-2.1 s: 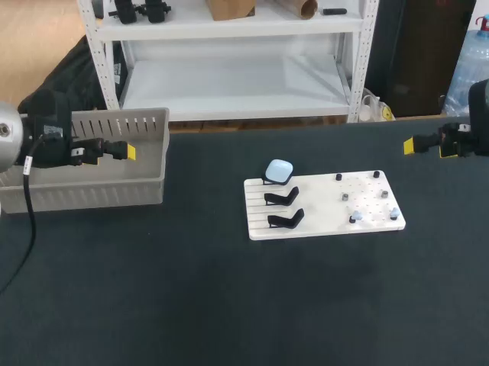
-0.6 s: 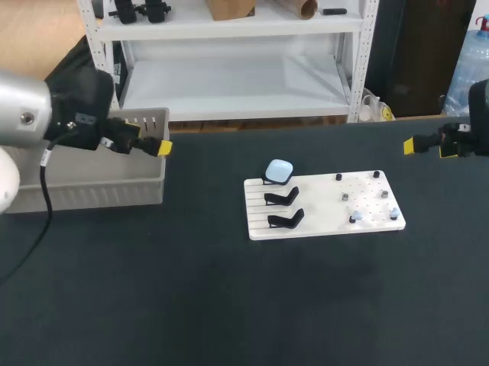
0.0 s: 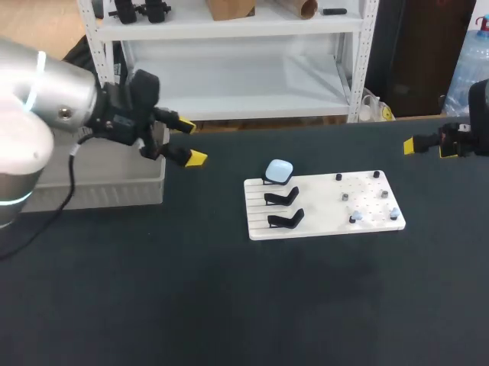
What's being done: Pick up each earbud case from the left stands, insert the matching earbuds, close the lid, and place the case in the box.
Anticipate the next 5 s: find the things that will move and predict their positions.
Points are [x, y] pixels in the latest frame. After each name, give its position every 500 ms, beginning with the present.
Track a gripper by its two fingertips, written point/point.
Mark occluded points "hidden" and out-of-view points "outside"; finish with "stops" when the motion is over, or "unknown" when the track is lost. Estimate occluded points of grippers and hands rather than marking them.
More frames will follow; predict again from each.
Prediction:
robot's left gripper: [193, 130]/[203, 158] [226, 140]/[231, 168] [245, 156]/[248, 176] [251, 164]/[253, 178] [259, 166]/[260, 178] [264, 164]/[266, 176] [270, 165]/[272, 177] [274, 168]/[276, 179] [275, 169]/[277, 180] [274, 167]/[276, 178] [275, 168]/[276, 174]

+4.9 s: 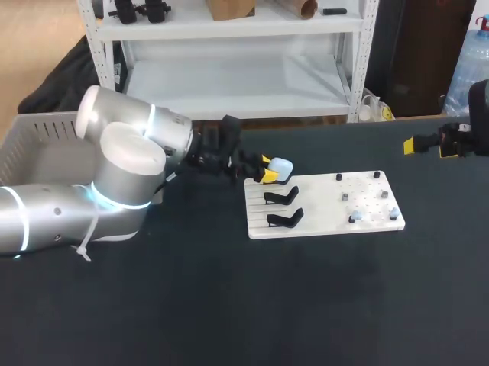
light blue earbud case: [280, 169] [278, 158] [284, 154] [286, 165] [286, 165] [294, 170] [301, 172] [296, 173] stops
robot's left gripper: [275, 169]/[276, 175] [275, 157]/[275, 164] [282, 155]/[282, 162] [283, 165]/[283, 173] [282, 165]/[283, 174] [291, 169]/[292, 178] [298, 171]/[299, 179] [293, 171]/[294, 180] stops
robot's right gripper: [408, 150]/[441, 153] [408, 150]/[441, 153] [408, 150]/[441, 153] [408, 150]/[441, 153] [408, 150]/[441, 153] [395, 156]/[428, 160] [381, 180]/[411, 175] [342, 192]/[376, 183] [322, 196]/[359, 187] [304, 189]/[342, 181] [300, 183]/[338, 177]

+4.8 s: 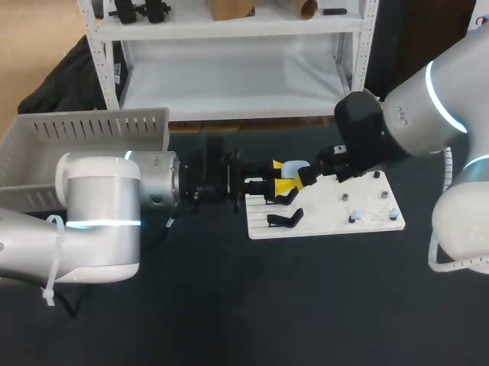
light blue earbud: [394, 213] [394, 213] [394, 213] [394, 213] [394, 213] [394, 213] [394, 213] [394, 213] [394, 213] [396, 208] [398, 204]
robot's right gripper: [301, 185]/[339, 178] [299, 182]/[337, 176] [300, 179]/[338, 174] [300, 170]/[339, 165] [344, 168]/[386, 160] [387, 210]/[427, 199] [390, 222]/[414, 214] [388, 219]/[411, 212] [390, 218]/[408, 212] [394, 218]/[403, 215] [394, 214]/[402, 211]

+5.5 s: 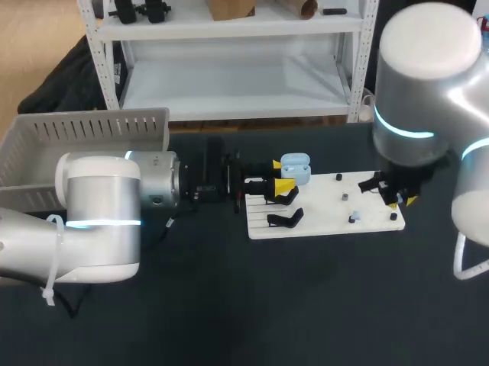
light blue earbud: [400, 199] [363, 175] [338, 174] [331, 172] [327, 169] [319, 165] [308, 162] [305, 162] [301, 161] stops
robot's right gripper: [396, 204]/[404, 201] [361, 177]/[371, 174] [335, 180]/[344, 177] [329, 179]/[338, 176] [321, 169]/[331, 167] [315, 169]/[324, 170] [305, 166]/[315, 167] [307, 166]/[316, 168] [299, 162]/[308, 163] [300, 164]/[309, 165] [300, 166]/[309, 167]

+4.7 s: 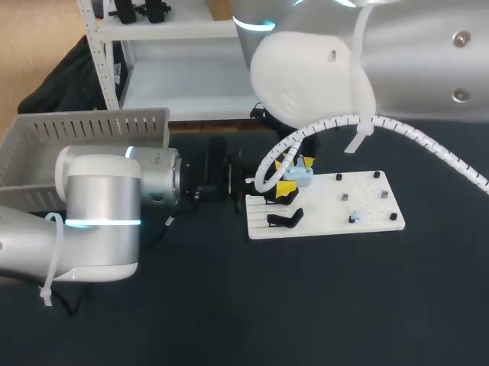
robot's right gripper: [300, 164]/[309, 166] [300, 166]/[309, 168] [302, 167]/[311, 168] [303, 170]/[311, 172] [291, 157]/[316, 163] [326, 169]/[352, 172] [348, 188]/[373, 196] [350, 204]/[371, 213] [355, 211]/[372, 218] [355, 215]/[368, 221] [354, 213]/[368, 220]

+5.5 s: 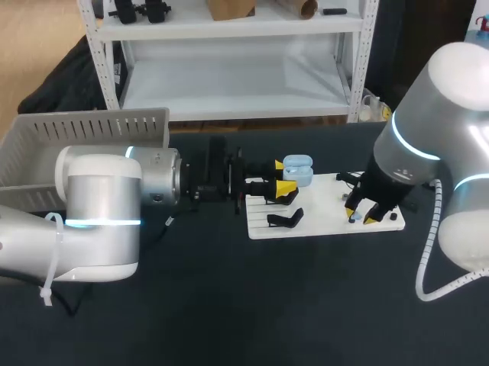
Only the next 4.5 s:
light blue earbud: [357, 216] [357, 213] [357, 210] [358, 207] [348, 183] [332, 161] [309, 156] [303, 157] [297, 158] [293, 159]
robot's right gripper: [353, 215]/[366, 221] [353, 215]/[364, 220] [354, 215]/[362, 218] [356, 206]/[364, 209] [357, 187]/[366, 190] [327, 157]/[337, 159] [307, 156]/[316, 156] [297, 153]/[307, 153] [289, 154]/[298, 152] [288, 158]/[296, 156]

